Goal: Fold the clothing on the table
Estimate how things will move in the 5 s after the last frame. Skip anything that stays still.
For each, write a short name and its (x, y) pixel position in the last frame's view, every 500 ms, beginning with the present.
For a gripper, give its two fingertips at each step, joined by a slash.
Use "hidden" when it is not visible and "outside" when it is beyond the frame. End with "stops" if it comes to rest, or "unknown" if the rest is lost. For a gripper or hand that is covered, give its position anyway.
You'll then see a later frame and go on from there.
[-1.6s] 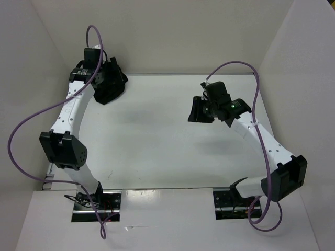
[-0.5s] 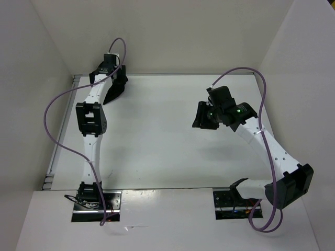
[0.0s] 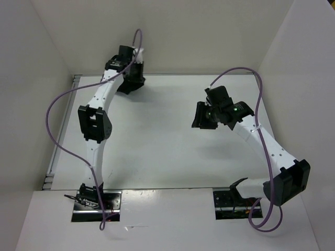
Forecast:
black garment: (129, 81) (140, 96) (150, 111) (164, 120) (169, 132) (163, 150) (162, 152) (162, 152) (162, 152) (157, 141) (153, 134)
robot's left gripper: (144, 81)/(144, 81) (156, 79)/(156, 79) (151, 115)/(151, 115) (169, 99)/(169, 99) (145, 126)/(150, 123) (153, 106)/(160, 105) (169, 136)/(175, 139) (175, 132)/(181, 137) (179, 134)/(179, 134) (164, 116)/(164, 116) (147, 117)/(147, 117)
robot's right gripper: (193, 126)/(200, 127) (203, 117)/(210, 119) (206, 115)/(213, 117) (212, 113)/(219, 115) (214, 113)/(222, 116) (207, 127)/(214, 129) (202, 135)/(208, 137) (203, 134)/(209, 137) (203, 135)/(209, 137) (202, 134)/(208, 136) (196, 138)/(202, 140)

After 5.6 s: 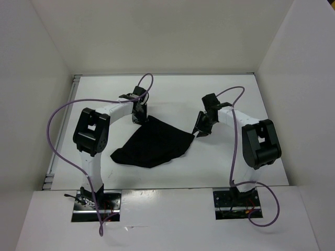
black garment: (154, 144) (154, 144) (159, 145) (173, 148) (172, 145) (172, 132) (171, 118) (175, 95) (174, 114) (169, 126) (165, 139)
robot's left gripper: (144, 125)/(144, 125) (144, 124)/(144, 124) (147, 131)/(147, 131) (145, 127)/(154, 125) (152, 126)/(160, 124) (158, 128)/(160, 128) (157, 95)/(157, 95) (148, 85)/(148, 85) (143, 87)/(143, 87) (136, 99)/(136, 99) (136, 105)/(136, 105)
robot's right gripper: (192, 134)/(196, 136) (192, 138)/(194, 139) (199, 131)/(199, 131) (206, 128)/(206, 128) (205, 128)/(205, 128) (204, 128)/(204, 128) (209, 104)/(209, 104) (218, 82)/(218, 82) (218, 87)/(218, 87) (217, 99)/(217, 99) (211, 110)/(211, 110)

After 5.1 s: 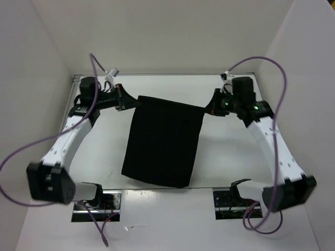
black garment: (164, 142) (166, 132) (167, 131) (163, 135) (163, 139) (166, 142) stops
robot's left gripper: (142, 103)/(142, 103) (148, 95)/(148, 95) (146, 111)/(146, 111) (143, 112)/(143, 112) (138, 125)/(140, 124) (138, 117)/(142, 115) (140, 116)/(144, 116) (146, 123)/(148, 123) (150, 127)/(150, 127) (150, 121)/(150, 121) (150, 121)/(150, 121)
robot's right gripper: (204, 110)/(204, 110) (199, 107)/(199, 107) (194, 111)/(194, 111) (188, 135)/(188, 135) (188, 146)/(189, 146) (188, 139)/(192, 139) (190, 137)/(194, 137) (191, 137)/(195, 137) (191, 137)/(195, 138) (191, 147)/(196, 148) (184, 148)/(190, 148)

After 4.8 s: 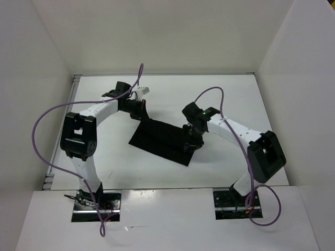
black garment: (165, 142) (165, 142) (166, 124) (167, 95) (167, 114) (168, 127) (169, 122) (169, 125) (168, 125) (169, 127) (173, 120)
robot's left gripper: (150, 121)/(150, 121) (150, 122)/(150, 122) (148, 93)/(148, 93) (144, 75)/(144, 75) (137, 93)/(137, 93) (147, 95)/(147, 95) (150, 95)/(150, 95) (149, 94)/(149, 94) (141, 84)/(141, 84) (138, 98)/(138, 98) (149, 91)/(149, 91)
robot's right gripper: (185, 151)/(190, 151) (188, 144)/(188, 144) (192, 104)/(192, 104) (206, 85)/(206, 85) (216, 94)/(216, 94) (200, 100)/(200, 100) (195, 101)/(195, 101) (197, 95)/(197, 95) (202, 88)/(202, 88) (205, 109)/(205, 109) (199, 92)/(199, 92)

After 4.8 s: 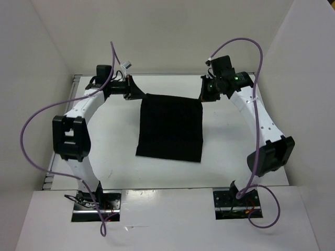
black garment: (171, 128) (179, 106) (167, 107) (171, 89) (173, 94) (171, 136) (171, 153) (172, 153) (173, 151) (173, 148) (174, 147)
robot's left gripper: (147, 96)/(147, 96) (150, 88)/(150, 88) (139, 83)/(139, 83) (147, 62)/(147, 62) (145, 65)/(145, 65) (146, 148)/(146, 148) (146, 143)/(146, 143) (150, 137)/(150, 137) (150, 135)/(150, 135) (151, 131)/(151, 131) (145, 125)/(152, 122)
robot's right gripper: (199, 100)/(199, 100) (200, 91)/(200, 91) (210, 94)/(210, 94) (200, 70)/(200, 70) (201, 78)/(201, 78) (188, 160)/(188, 160) (198, 160)/(198, 160) (199, 153)/(199, 153) (200, 146)/(200, 146) (200, 141)/(200, 141) (202, 131)/(215, 133)

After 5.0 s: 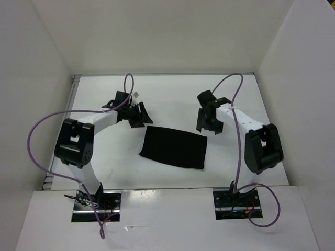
black garment: (174, 147) (174, 147) (175, 147) (175, 147) (176, 147) (176, 147) (176, 146) (175, 144) (174, 141) stops
robot's left gripper: (145, 125)/(152, 122) (147, 139)/(155, 137) (137, 151)/(148, 147) (144, 152)/(152, 148) (152, 151)/(152, 151) (152, 151)/(152, 151) (151, 151)/(151, 151) (150, 147)/(150, 147) (158, 134)/(158, 134) (164, 139)/(164, 139) (170, 140)/(170, 140)
robot's right gripper: (202, 131)/(215, 133) (197, 138)/(207, 142) (191, 141)/(199, 145) (189, 141)/(196, 144) (181, 153)/(182, 153) (178, 160)/(178, 160) (173, 161)/(173, 161) (170, 159)/(170, 159) (164, 153)/(164, 153) (163, 150)/(163, 150) (171, 134)/(173, 135)

